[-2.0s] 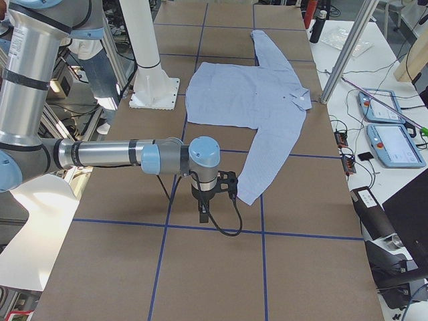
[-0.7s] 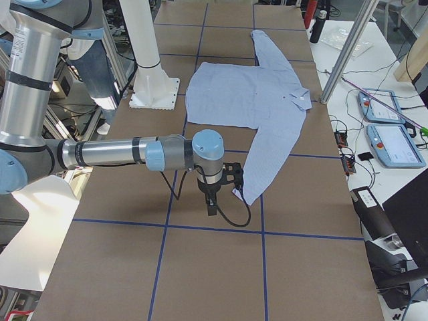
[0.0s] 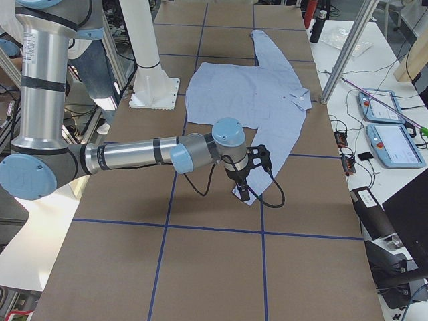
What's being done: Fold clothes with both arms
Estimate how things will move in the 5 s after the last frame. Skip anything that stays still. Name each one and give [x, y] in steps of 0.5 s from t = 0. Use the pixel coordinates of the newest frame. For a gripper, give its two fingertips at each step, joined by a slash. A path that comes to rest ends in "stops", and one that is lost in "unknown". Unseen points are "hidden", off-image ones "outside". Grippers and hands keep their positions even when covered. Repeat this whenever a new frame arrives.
light blue long-sleeved shirt: [253, 107] [253, 107] [253, 107] [253, 107] [253, 107] [253, 107] [253, 107] [253, 107] [253, 106] [251, 101] [250, 97]
robot's right gripper: [240, 177]/[245, 198] [244, 165]/[246, 184] [244, 170]/[244, 187] [242, 180]/[240, 191] [238, 186]/[236, 196] [237, 187]/[235, 196] [236, 190]/[235, 198] [235, 193]/[235, 194] [238, 183]/[238, 184] [253, 146]/[253, 147] [262, 101]/[262, 101]

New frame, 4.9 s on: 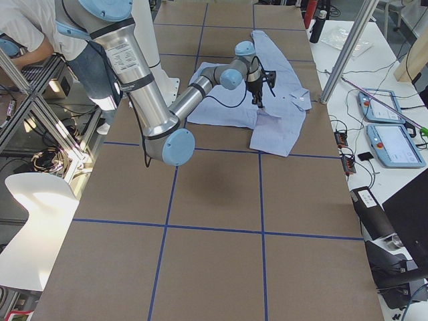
robot's left gripper: outside outside outside outside outside outside [258, 4]/[253, 10] [257, 19]/[254, 24] [257, 26]/[254, 31] [255, 30]/[253, 34] [255, 31]/[253, 34]
robot's right gripper: [261, 108]/[261, 109] [269, 80]/[269, 80] [272, 65]/[272, 65] [265, 56]/[265, 59] [267, 46]/[264, 53] [275, 56]/[273, 65] [282, 78]/[283, 89] [274, 104]/[278, 118] [272, 108]/[277, 122] stops

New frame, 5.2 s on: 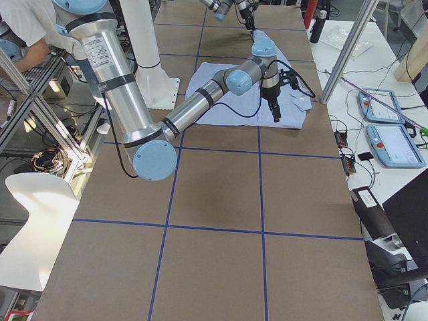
robot's left gripper: [255, 31]/[253, 34] [254, 33]/[254, 34] [255, 33]/[255, 33] [260, 32]/[260, 32] [264, 45]/[264, 45] [268, 72]/[268, 72] [265, 91]/[265, 91] [258, 95]/[258, 100] [255, 83]/[252, 91] [246, 63]/[240, 70] [233, 47]/[228, 52]
robot's right gripper: [271, 108]/[277, 121] [271, 108]/[277, 121] [271, 107]/[276, 121] [271, 107]/[276, 121] [271, 107]/[276, 121] [271, 107]/[276, 121] [271, 108]/[276, 122] [271, 108]/[276, 122] [263, 100]/[265, 114] [235, 96]/[233, 109] [207, 100]/[203, 112]

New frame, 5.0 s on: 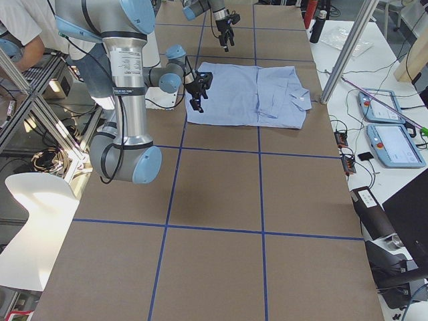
robot's left gripper: [233, 46]/[227, 51] [221, 41]/[217, 46] [213, 54]/[211, 59] [212, 61]/[210, 64] [210, 62]/[209, 65] [209, 62]/[208, 65] stops

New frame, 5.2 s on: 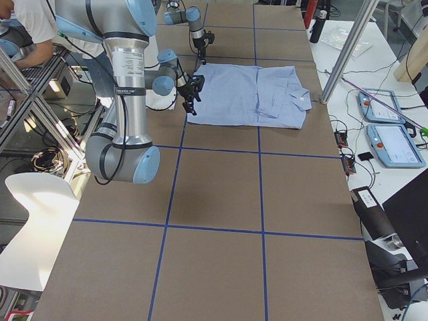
light blue long-sleeved shirt: [247, 96] [247, 96] [247, 96] [247, 96] [247, 96] [247, 96] [247, 96] [247, 96] [244, 94] [239, 89] [239, 88]
robot's left gripper: [205, 64]/[205, 65] [205, 65]/[205, 65] [204, 64]/[204, 65] [203, 64]/[203, 64] [202, 64]/[202, 64] [202, 64]/[202, 64] [202, 64]/[202, 64] [202, 64]/[202, 64] [202, 64]/[202, 64] [195, 49]/[194, 49] [189, 25]/[189, 25]
robot's right gripper: [200, 102]/[196, 115] [198, 105]/[193, 118] [191, 114]/[186, 122] [189, 117]/[186, 123] [189, 119]/[186, 125] [189, 122]/[187, 126] [189, 122]/[187, 126] [190, 122]/[190, 122] [191, 118]/[191, 118] [188, 98]/[188, 98] [184, 79]/[184, 79]

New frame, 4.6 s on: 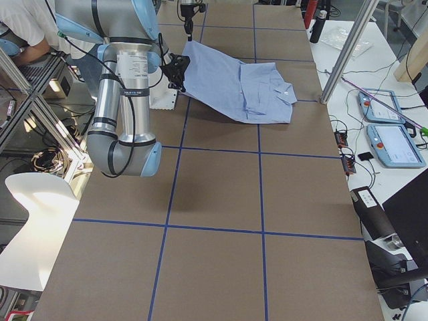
light blue long-sleeved shirt: [237, 88] [240, 88] [242, 88] [245, 89] [248, 90] [250, 91] stops
robot's left gripper: [191, 42]/[191, 42] [193, 26]/[193, 26] [227, 39]/[227, 39] [249, 33]/[249, 33] [263, 48]/[263, 48] [269, 56]/[269, 56] [271, 56]/[271, 56] [274, 52]/[272, 54] [274, 43]/[267, 50] [257, 47]/[252, 52] [240, 53]/[235, 57]
robot's right gripper: [185, 92]/[185, 92] [188, 78]/[188, 79] [221, 85]/[221, 85] [247, 89]/[247, 89] [262, 90]/[261, 90] [272, 98]/[272, 98] [277, 101]/[277, 101] [277, 100]/[277, 102] [276, 93]/[274, 105] stops

